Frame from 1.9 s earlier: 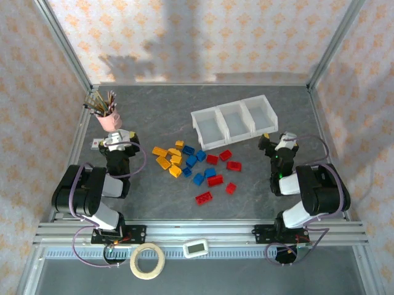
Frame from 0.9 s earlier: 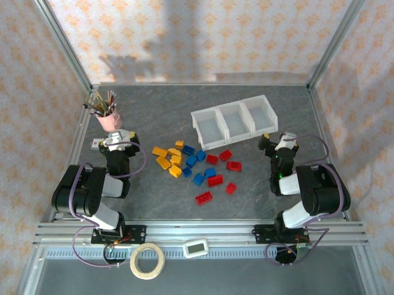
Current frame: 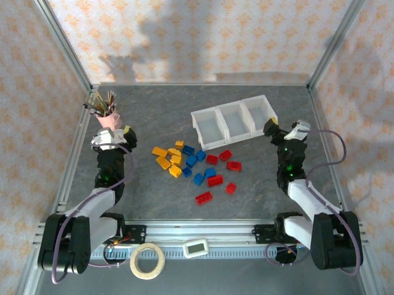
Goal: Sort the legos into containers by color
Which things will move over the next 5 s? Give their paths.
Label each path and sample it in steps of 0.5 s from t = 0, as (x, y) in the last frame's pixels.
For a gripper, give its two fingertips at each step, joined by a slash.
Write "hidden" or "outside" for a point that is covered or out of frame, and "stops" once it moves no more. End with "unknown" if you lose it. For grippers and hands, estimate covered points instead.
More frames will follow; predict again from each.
small red lego brick: (231, 188) (231, 188) (231, 188) (231, 188) (231, 188) (231, 188) hidden hidden hidden (202, 125) (202, 125)
robot's left gripper: (104, 134)/(126, 127) (108, 137)/(126, 128) (138, 144)/(154, 138) (169, 162)/(185, 161) (175, 167)/(192, 166) (175, 166)/(192, 165) (173, 160)/(190, 158) (163, 143)/(181, 140) (161, 139)/(181, 136) (160, 139)/(180, 136) (166, 142)/(184, 138)
robot's right gripper: (274, 119)/(294, 127) (268, 127)/(284, 139) (247, 143)/(266, 151) (232, 169)/(251, 175) (228, 181)/(242, 185) (230, 185)/(236, 186) (227, 170)/(233, 172) (215, 130)/(221, 131) (207, 120)/(213, 120) (201, 116)/(210, 116) (217, 122)/(230, 123)

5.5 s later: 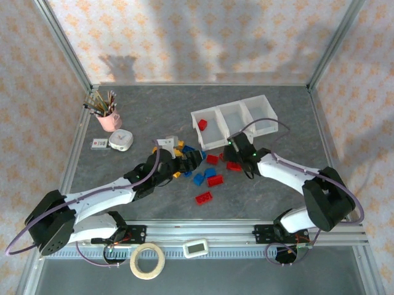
long red lego brick: (234, 166) (234, 166) hidden hidden hidden hidden hidden hidden (209, 135) stops
robot's left gripper: (182, 154)/(200, 152) (185, 156)/(202, 154) (184, 155)/(201, 153) (183, 154)/(200, 151) (173, 147)/(191, 143) (163, 136)/(181, 132) (162, 136)/(180, 132) (166, 139)/(183, 135) (177, 151)/(194, 148) stops
robot's right gripper: (229, 152)/(246, 154) (228, 158)/(246, 161) (231, 164)/(246, 166) (232, 164)/(245, 166) (221, 137)/(234, 138) (206, 113)/(219, 115) (205, 111)/(220, 113) (216, 125)/(234, 127) (222, 151)/(240, 155) (220, 151)/(238, 156) (227, 155)/(240, 158)

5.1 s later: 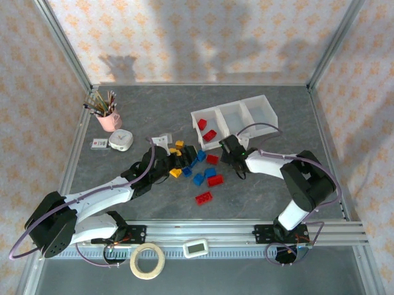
robot's left gripper: (178, 152)/(194, 148) (177, 152)/(194, 149) (175, 150)/(192, 147) (163, 140)/(181, 135) (162, 138)/(180, 133) (164, 139)/(181, 135) (170, 156)/(186, 152) (167, 161)/(183, 156) (166, 160)/(181, 154) stops
robot's right gripper: (228, 155)/(240, 158) (230, 155)/(236, 157) (230, 147)/(235, 148) (212, 117)/(217, 118) (207, 114)/(217, 115) (211, 129)/(226, 130) (209, 161)/(227, 159) (209, 179)/(228, 175) (207, 181)/(225, 177) (209, 182)/(223, 178) (212, 172)/(224, 170)

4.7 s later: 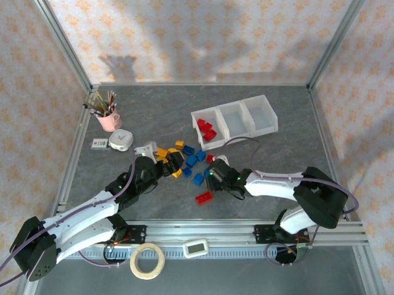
robot's left gripper: (165, 160)/(181, 154) (164, 150)/(181, 145) (161, 137)/(179, 133) (162, 134)/(181, 131) (163, 132)/(183, 129) (163, 141)/(180, 138) (168, 158)/(185, 153) (166, 157)/(182, 151) (165, 156)/(181, 151) (165, 156)/(181, 151) (166, 149)/(182, 144)
robot's right gripper: (211, 181)/(223, 177) (214, 155)/(227, 155) (208, 121)/(220, 122) (202, 112)/(215, 114) (202, 110)/(219, 112) (209, 136)/(227, 136) (209, 163)/(227, 160) (205, 158)/(222, 158) (211, 158)/(223, 158) (213, 157)/(222, 157) (213, 132)/(222, 133)

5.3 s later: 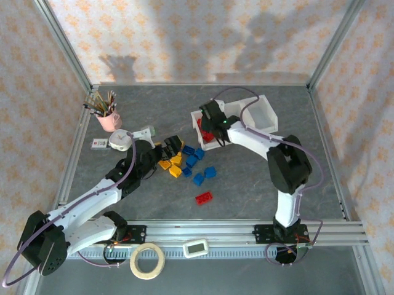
long red lego brick: (204, 198) (204, 198) (204, 198) (204, 198) (204, 198) hidden hidden hidden hidden hidden (209, 124)
robot's left gripper: (161, 143)/(178, 138) (160, 141)/(178, 135) (163, 143)/(180, 138) (166, 157)/(182, 152) (157, 165)/(173, 158) (154, 167)/(171, 160) (154, 168)/(171, 161) (154, 162)/(172, 156) (158, 144)/(176, 138) (160, 139)/(179, 134) (162, 137)/(180, 132)
robot's right gripper: (206, 122)/(216, 123) (204, 117)/(217, 119) (206, 128)/(222, 128) (203, 165)/(222, 161) (196, 196)/(216, 187) (196, 200)/(213, 192) (198, 199)/(209, 193) (199, 176)/(212, 173) (212, 129)/(225, 130) (202, 118)/(217, 119) (204, 118)/(222, 118)

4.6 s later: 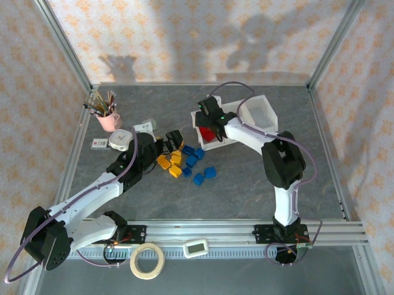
small blue lego brick: (210, 173) (210, 173) (210, 173) (210, 173) (209, 174) (211, 175) (214, 177) (217, 171) (224, 137) (235, 119) hidden
robot's left gripper: (160, 138)/(178, 132) (163, 137)/(180, 132) (161, 147)/(177, 142) (163, 153)/(179, 148) (162, 155)/(178, 149) (162, 155)/(178, 149) (162, 155)/(178, 149) (162, 155)/(178, 149) (168, 144)/(185, 139) (173, 137)/(190, 132) (173, 135)/(191, 130)
robot's right gripper: (201, 118)/(217, 118) (206, 120)/(224, 120) (204, 151)/(222, 149) (204, 165)/(221, 163) (205, 168)/(220, 167) (206, 170)/(220, 168) (208, 172)/(219, 171) (211, 169)/(219, 168) (224, 123)/(232, 124) (232, 111)/(242, 113) (229, 111)/(243, 114)

